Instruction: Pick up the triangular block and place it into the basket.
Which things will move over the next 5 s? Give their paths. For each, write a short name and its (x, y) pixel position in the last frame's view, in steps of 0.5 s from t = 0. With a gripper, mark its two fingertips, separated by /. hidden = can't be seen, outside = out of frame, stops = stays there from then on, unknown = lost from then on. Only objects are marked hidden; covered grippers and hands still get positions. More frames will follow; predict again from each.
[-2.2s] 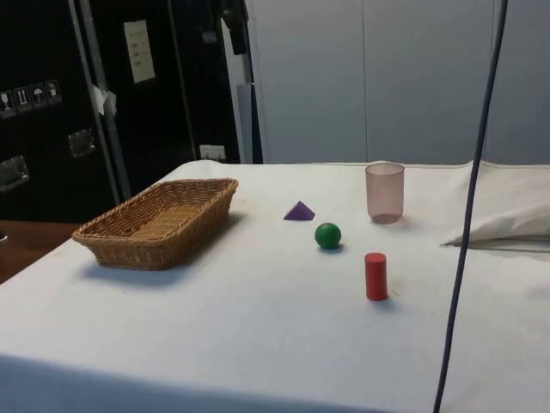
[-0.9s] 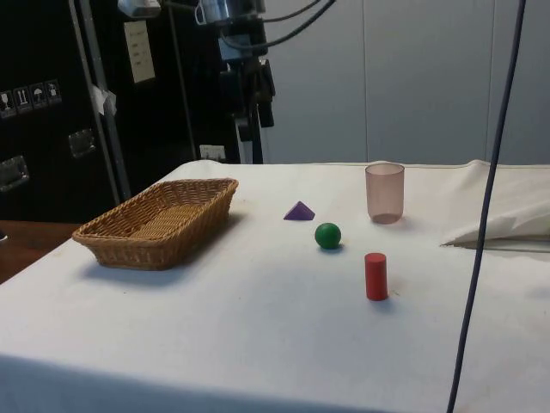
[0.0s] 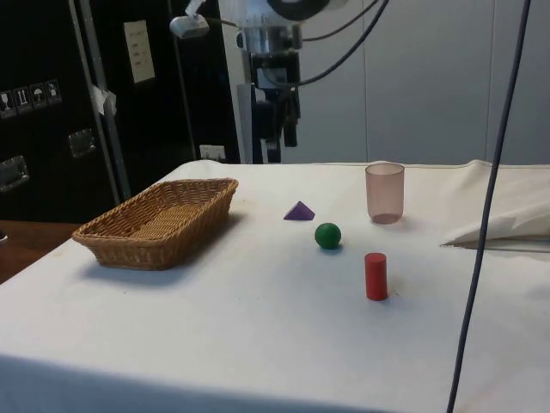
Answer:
purple triangular block: (299, 212) (299, 212) (299, 212) (299, 212) (299, 212) (299, 211) (299, 210) (300, 209) (297, 205) (283, 193) (273, 177)
black robot gripper: (274, 162)/(291, 146) (282, 176)/(298, 159) (289, 190)/(303, 171) (292, 199)/(307, 180) (294, 203)/(309, 184) (293, 208)/(307, 190) (294, 209)/(306, 194) (296, 209)/(304, 199) (295, 207)/(300, 200) (280, 194)/(286, 188) (270, 177)/(276, 172)

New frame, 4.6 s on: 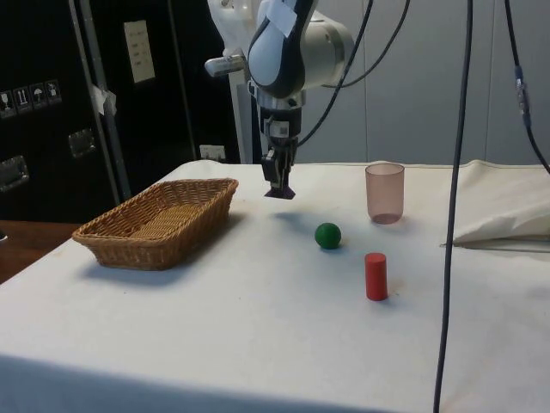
purple triangular block: (280, 191) (272, 173) (262, 155) (246, 143) (225, 143) (204, 142) (189, 160) (174, 183) (173, 197) (176, 209) (171, 207)
black robot gripper: (278, 192)/(283, 186) (268, 174)/(275, 168) (258, 155)/(265, 150) (242, 143)/(249, 138) (221, 142)/(228, 138) (200, 142)/(208, 137) (184, 161)/(192, 156) (170, 185)/(177, 179) (169, 199)/(176, 193) (171, 211)/(179, 205) (164, 213)/(185, 194)

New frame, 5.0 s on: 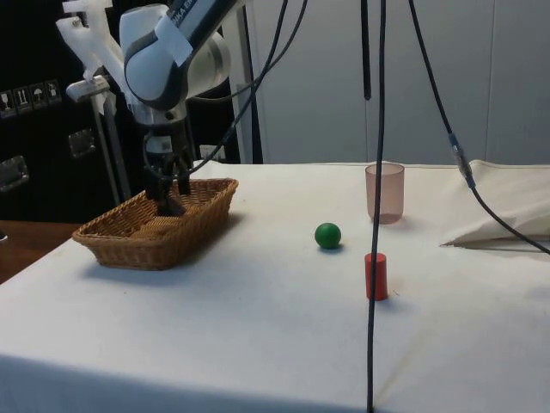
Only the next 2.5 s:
purple triangular block: (171, 207) (172, 217) (173, 222) stops
black robot gripper: (164, 213)/(185, 194) (160, 209)/(182, 190) (156, 198)/(178, 180) (148, 174)/(172, 156) (140, 143)/(166, 128) (135, 125)/(162, 111)

